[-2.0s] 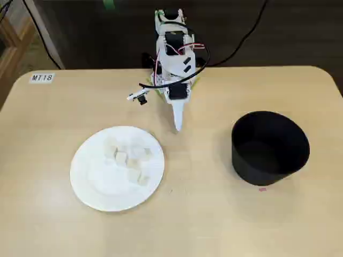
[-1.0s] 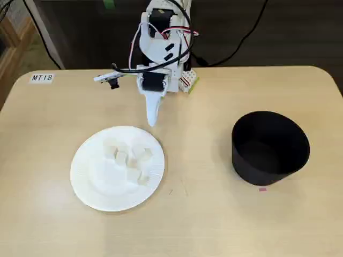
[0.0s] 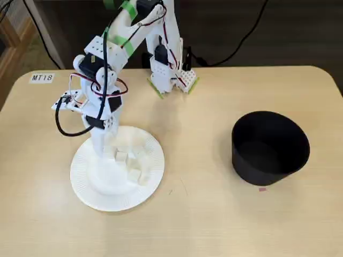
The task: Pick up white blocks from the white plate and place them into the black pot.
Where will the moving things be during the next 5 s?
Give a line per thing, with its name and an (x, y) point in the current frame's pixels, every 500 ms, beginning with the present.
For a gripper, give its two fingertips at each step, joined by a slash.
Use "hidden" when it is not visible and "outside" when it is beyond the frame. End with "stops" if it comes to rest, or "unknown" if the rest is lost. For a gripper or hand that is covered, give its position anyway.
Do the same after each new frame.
white block: (111, 152) (111, 152) (108, 152) (102, 151) (112, 150) (186, 152) (260, 153) (261, 151) (259, 153) stops
white robot gripper: (100, 156)/(111, 144) (99, 161)/(112, 148) (96, 161)/(110, 148) (93, 157)/(106, 145) (107, 154)/(116, 144) (189, 152)/(184, 145) (271, 150)/(253, 146) (238, 141)/(234, 140) (130, 140)/(132, 136) (116, 161)/(121, 153) (113, 168)/(121, 155)

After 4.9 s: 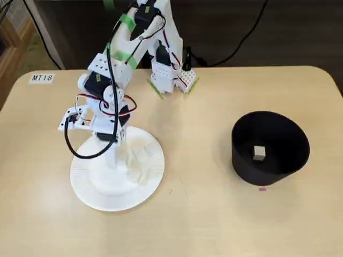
white block: (259, 153) (259, 153) (259, 153) (259, 153) (259, 153) (259, 153) (258, 148) stops
white block: (122, 158) (121, 159) (105, 158) (200, 139) (273, 131) (273, 165) (253, 163) (245, 162) stops
white block: (134, 175) (134, 175) (134, 175) (134, 175) (134, 175) (134, 175) (134, 175) (134, 175) (134, 175) (133, 176) (125, 181)
white robot gripper: (113, 168)/(121, 155) (114, 167)/(122, 155) (100, 165)/(109, 153) (206, 143)/(200, 137) (285, 133)/(268, 130) (296, 133)/(272, 135) (195, 135)/(189, 134) (146, 152)/(147, 146) (135, 175)/(138, 163) (130, 183)/(135, 170) (122, 188)/(127, 175)

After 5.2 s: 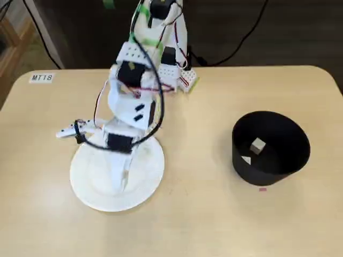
white block: (120, 184) (231, 111) (283, 121) (271, 140) (255, 169) stops
white robot gripper: (117, 191)/(123, 178) (240, 112)/(226, 109) (294, 119)/(277, 122) (276, 135)/(263, 136) (222, 139)/(219, 137) (195, 142)/(190, 137) (168, 144)/(161, 138) (145, 149)/(137, 139) (144, 157)/(134, 145) (144, 160)/(134, 147) (143, 159)/(135, 147)

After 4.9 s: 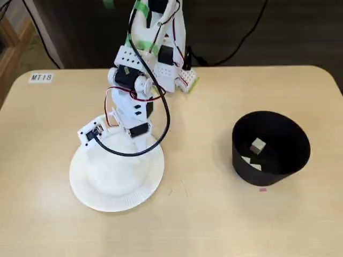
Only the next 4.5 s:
white block: (139, 152) (138, 154) (147, 153) (226, 118) (271, 141) (273, 139) (273, 150) (272, 155) stops
white robot gripper: (143, 160)/(135, 147) (141, 160)/(135, 149) (151, 159)/(143, 147) (235, 114)/(218, 113) (279, 137)/(263, 138) (284, 134)/(266, 137) (203, 107)/(198, 106) (175, 108)/(175, 105) (179, 129)/(179, 126) (177, 132)/(177, 129)

